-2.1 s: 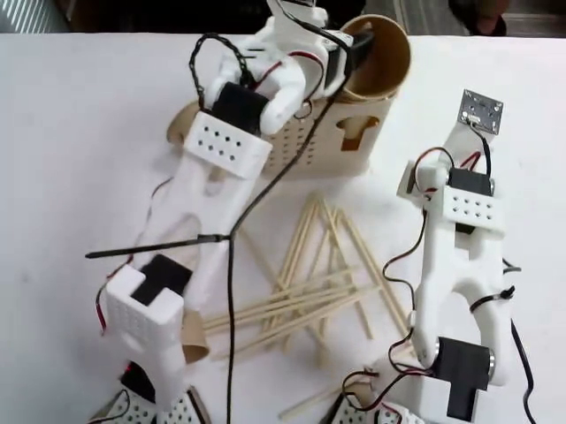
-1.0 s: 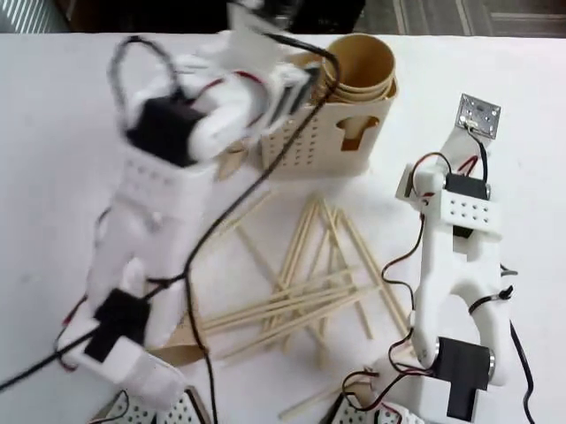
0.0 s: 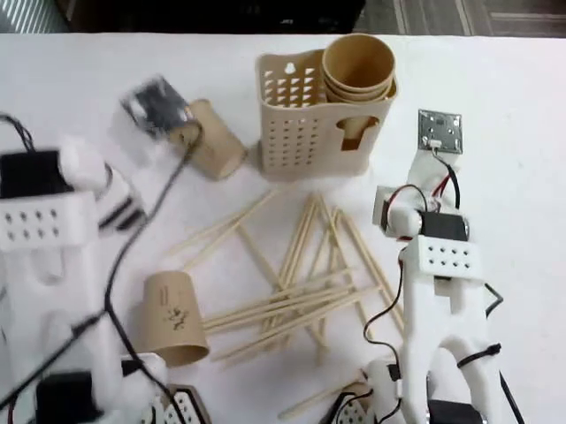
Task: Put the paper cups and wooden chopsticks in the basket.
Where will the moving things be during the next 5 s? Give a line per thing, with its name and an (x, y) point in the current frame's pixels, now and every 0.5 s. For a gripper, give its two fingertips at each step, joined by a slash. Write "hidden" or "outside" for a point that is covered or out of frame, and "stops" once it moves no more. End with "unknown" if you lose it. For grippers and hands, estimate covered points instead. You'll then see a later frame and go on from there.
brown paper cup: (174, 318) (174, 318) (174, 318) (166, 305) (139, 271) (136, 248) (149, 226) (157, 210) (145, 209) (147, 211) (148, 215)
left gripper: (141, 221)/(111, 199) (177, 325)/(155, 287) (187, 355)/(172, 305) (182, 335)/(169, 307) (157, 294)/(143, 279) (155, 265)/(142, 254) (167, 234)/(154, 226) (171, 208)/(158, 205) (154, 212)/(132, 211) (160, 223)/(123, 220) (177, 228)/(143, 222)

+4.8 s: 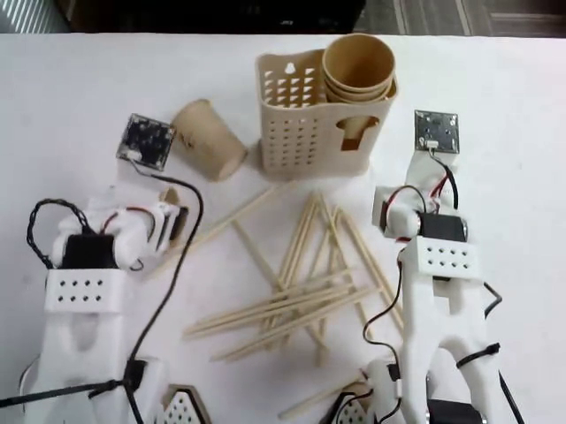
brown paper cup: (149, 214) (148, 217) (151, 210) (154, 211) (136, 214) (112, 217) (98, 219) stops
brown paper cup: (207, 140) (207, 140) (207, 140) (207, 140) (207, 140) (207, 140) (207, 140) (207, 140) (207, 140) (204, 140) (181, 145)
left gripper: (180, 226)/(141, 221) (172, 231)/(145, 224) (156, 217)/(142, 215) (147, 214)/(137, 212) (123, 214)/(113, 214) (99, 215)/(89, 216) (85, 217)/(75, 218) stops
right gripper: (400, 221)/(416, 223) (400, 221)/(416, 223) (400, 221)/(416, 223) (400, 221)/(416, 223) (400, 221)/(416, 223) (361, 211)/(379, 209) (309, 198)/(331, 189) (247, 182)/(274, 166) (184, 166)/(217, 143) (191, 173)/(222, 153) (189, 178)/(216, 157)

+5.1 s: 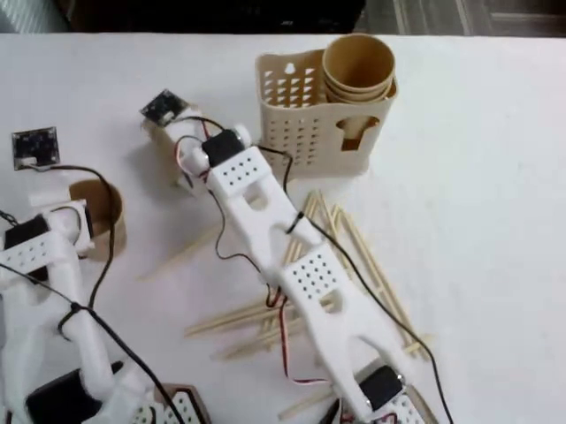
brown paper cup: (176, 147) (152, 153) (149, 155) (152, 155) (154, 155) (176, 146) (199, 137) (251, 192) (303, 235) (356, 228) (374, 217)
right gripper: (188, 179)/(214, 157) (188, 170)/(214, 150) (180, 173)/(204, 155) (170, 179)/(191, 163) (161, 185)/(179, 171) (177, 174)/(191, 163) (192, 163)/(204, 154) (259, 210)/(265, 200) (318, 245)/(320, 234) (340, 234)/(345, 224) (351, 222)/(360, 214)

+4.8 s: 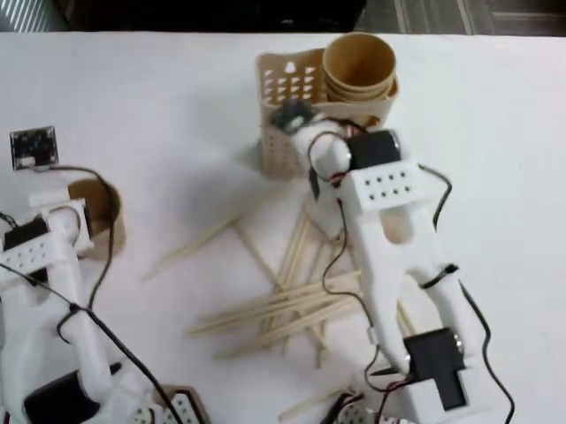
brown paper cup: (98, 219) (98, 219) (98, 219) (98, 219) (98, 219) (98, 219) (98, 219) (100, 218) (113, 186) (160, 130) (237, 99)
brown paper cup: (376, 216) (372, 217) (367, 221) (364, 203) (369, 153) (368, 82) (358, 48) (360, 60) (357, 72) stops
left gripper: (86, 218)/(76, 220) (86, 218)/(76, 220) (86, 218)/(76, 220) (86, 218)/(76, 220) (86, 218)/(76, 220) (86, 218)/(76, 220) (86, 218)/(76, 220) (88, 217)/(78, 219) (95, 184)/(85, 186) (132, 125)/(122, 127) (211, 91)/(200, 91)
right gripper: (348, 223)/(357, 215) (355, 221)/(365, 214) (363, 218)/(373, 212) (378, 196)/(388, 191) (397, 146)/(407, 142) (402, 73)/(413, 69) (391, 39)/(403, 37) (384, 66)/(407, 60) (392, 134)/(424, 129) (416, 186)/(436, 191) (416, 190)/(435, 195)

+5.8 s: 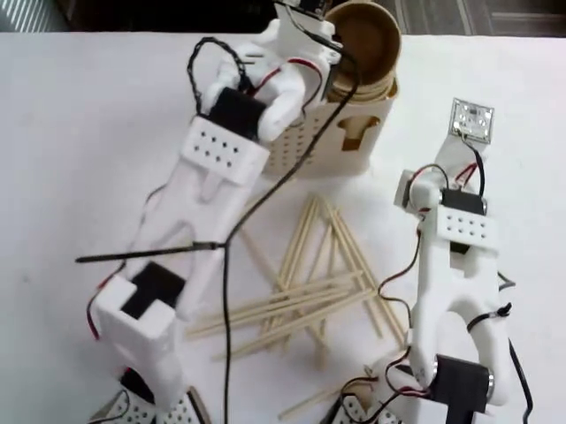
brown paper cup: (361, 50) (358, 67) (358, 67) (360, 69) stops
wooden chopstick: (373, 281) (373, 281) (373, 281) (373, 281) (373, 281) (373, 281) (373, 281) (373, 281) (368, 276) (362, 269) (358, 256)
wooden chopstick: (367, 277) (367, 277) (367, 277) (367, 277) (367, 277) (367, 277) (367, 277) (367, 277) (363, 274) (358, 269) (355, 257)
left gripper: (336, 37)/(325, 34) (363, 12)/(325, 22) (276, 40)/(243, 31) (216, 82)/(190, 77) (155, 123)/(136, 123) (120, 165)/(105, 167) (124, 204)/(108, 206) (135, 225)/(118, 227) (139, 232)/(122, 234) stops
right gripper: (417, 198)/(433, 202) (417, 198)/(433, 202) (417, 194)/(433, 199) (397, 145)/(414, 147) (377, 96)/(394, 96) (357, 76)/(377, 74) (342, 114)/(367, 110) (337, 221)/(363, 211) (336, 241)/(359, 231) (337, 238)/(356, 231) (342, 231)/(350, 228)

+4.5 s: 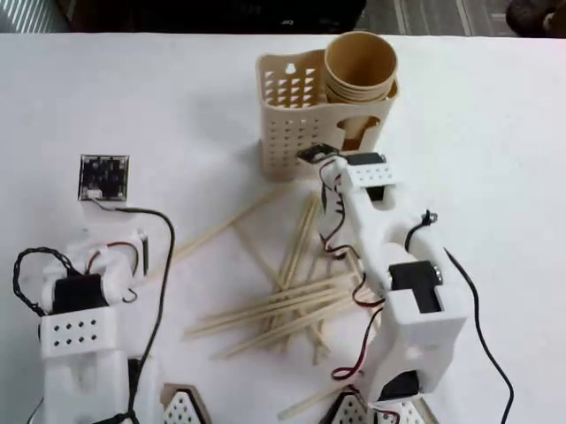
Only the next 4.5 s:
wooden chopstick: (362, 269) (358, 256) (336, 210) (341, 168) (325, 68) (307, 41) (290, 68) (280, 91) stops
wooden chopstick: (358, 269) (355, 257) (333, 211) (338, 169) (323, 69) (305, 42) (287, 69) (275, 93) stops
wooden chopstick: (292, 325) (289, 325) (295, 359) (295, 377) stops
wooden chopstick: (302, 322) (300, 323) (315, 385) stops
left gripper: (141, 235)/(124, 237) (141, 235)/(124, 237) (141, 235)/(124, 237) (141, 235)/(124, 237) (141, 235)/(124, 237) (141, 235)/(124, 237) (141, 235)/(124, 237) (145, 234)/(127, 234) (166, 236)/(144, 228) (195, 240)/(171, 222)
right gripper: (337, 238)/(356, 231) (342, 231)/(350, 228) (326, 200)/(335, 196) (318, 140)/(328, 135) (309, 39)/(321, 37) (297, 19)/(308, 16) (298, 63)/(322, 53) (315, 136)/(349, 123) (351, 210)/(375, 205) (379, 246)/(399, 245)

